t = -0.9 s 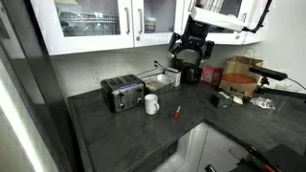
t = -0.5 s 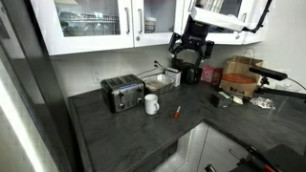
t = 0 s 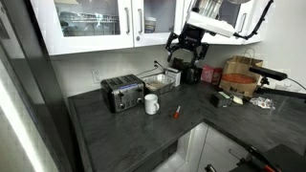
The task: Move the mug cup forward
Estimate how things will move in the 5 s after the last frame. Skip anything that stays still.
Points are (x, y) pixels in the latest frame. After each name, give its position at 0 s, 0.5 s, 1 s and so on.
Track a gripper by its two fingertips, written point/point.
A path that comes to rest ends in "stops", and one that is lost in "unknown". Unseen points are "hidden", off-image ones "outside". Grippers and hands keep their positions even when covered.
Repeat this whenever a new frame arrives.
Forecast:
white mug: (152, 104) (152, 104) (152, 104) (152, 104) (152, 104) (151, 104) (150, 105) (153, 105) (155, 111) (157, 118) (160, 121)
gripper: (189, 67)/(169, 61) (175, 81)/(158, 76) (167, 92)/(154, 87) (163, 98)/(151, 94) (161, 101)/(152, 99) (157, 102)/(155, 102) (156, 102)/(155, 102) (159, 101)/(158, 101) (158, 106)/(157, 106) (165, 114)/(163, 114) (167, 118)/(166, 118)

